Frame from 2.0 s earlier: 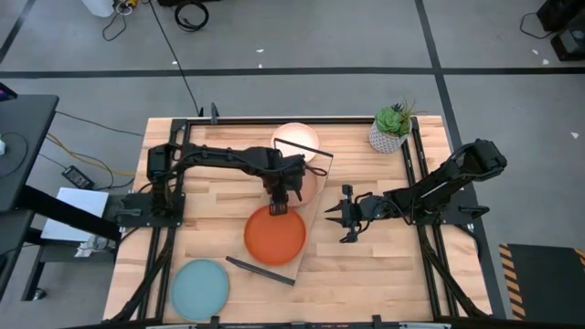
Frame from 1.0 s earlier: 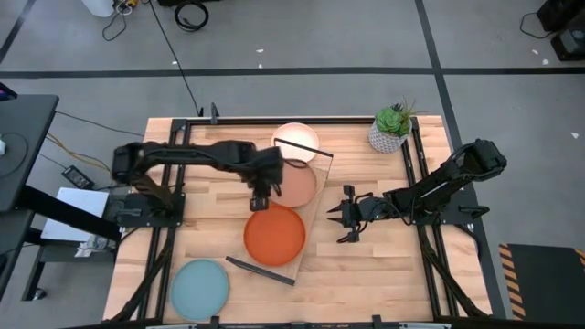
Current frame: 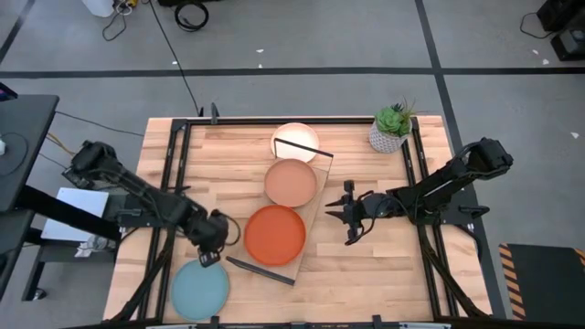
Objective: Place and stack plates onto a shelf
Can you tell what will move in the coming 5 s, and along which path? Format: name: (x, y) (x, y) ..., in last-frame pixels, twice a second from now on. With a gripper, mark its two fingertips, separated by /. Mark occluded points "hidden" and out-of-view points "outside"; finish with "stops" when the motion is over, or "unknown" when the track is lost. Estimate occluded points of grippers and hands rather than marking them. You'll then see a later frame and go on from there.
blue plate: (199, 289) (199, 289) (199, 291) (203, 297) (221, 283) (249, 240) (278, 196) (290, 180) stops
robot's left gripper: (211, 245)/(213, 252) (205, 255)/(209, 264) (205, 259)/(205, 269) (204, 272)/(204, 273) (221, 237)/(221, 238) (238, 175)/(239, 175) (263, 168)/(264, 168) (267, 167)/(272, 169) (252, 152)/(257, 157) (255, 124)/(260, 127) (283, 131)/(287, 133)
robot's right gripper: (326, 212)/(325, 206) (324, 210)/(324, 204) (324, 212)/(323, 206) (324, 212)/(323, 206) (323, 211)/(323, 205) (323, 211)/(323, 205) (323, 211)/(323, 205) (324, 212)/(323, 206) (330, 199)/(331, 194) (334, 198)/(334, 195) (335, 209)/(335, 205)

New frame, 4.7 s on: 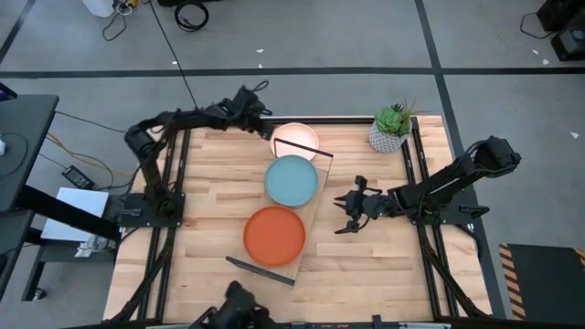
blue plate: (292, 181) (292, 181) (292, 181) (290, 181) (285, 184) (285, 184) (285, 184) (285, 184) (285, 184) (279, 186) (277, 189)
white plate: (295, 143) (295, 143) (295, 143) (289, 142) (277, 142) (277, 142) (277, 142) (277, 142) (277, 142) (267, 145) (265, 126)
orange plate: (274, 235) (274, 235) (274, 235) (274, 236) (271, 240) (271, 240) (271, 240) (271, 240) (271, 240) (273, 245) (274, 249)
robot's left gripper: (266, 126)/(271, 128) (283, 127)/(290, 132) (282, 134)/(290, 139) (274, 138)/(275, 139) (259, 141)/(259, 141) (253, 137)/(253, 137) (263, 134)/(268, 137) (250, 134)/(257, 140) (251, 136)/(257, 141) (250, 135)/(250, 136) (244, 113)/(244, 114)
robot's right gripper: (334, 202)/(334, 199) (335, 212)/(336, 208) (335, 215)/(335, 211) (335, 216)/(335, 212) (335, 216)/(335, 212) (334, 216)/(335, 212) (334, 217)/(335, 213) (333, 206)/(333, 202) stops

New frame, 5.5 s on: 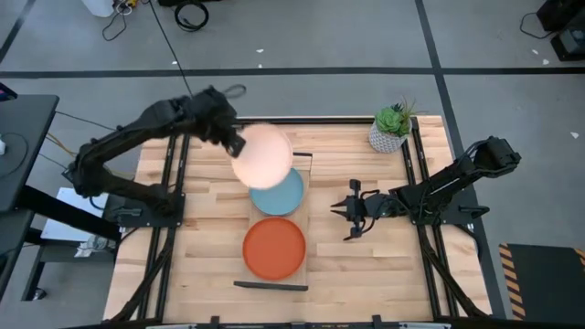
white plate: (261, 156) (271, 184) (275, 185) stops
robot's left gripper: (239, 137)/(240, 138) (250, 164)/(250, 165) (255, 162)/(258, 165) (259, 161)/(263, 168) (244, 165)/(247, 169) (242, 162)/(243, 166) (240, 174)/(241, 176) (233, 179)/(233, 180) (227, 181)/(227, 182) stops
robot's right gripper: (331, 210)/(331, 207) (331, 214)/(331, 211) (332, 220)/(332, 216) (335, 221)/(334, 218) (344, 211)/(344, 211) (350, 197)/(350, 197) (354, 181)/(354, 181) (367, 179)/(367, 179) (375, 175)/(375, 174) stops

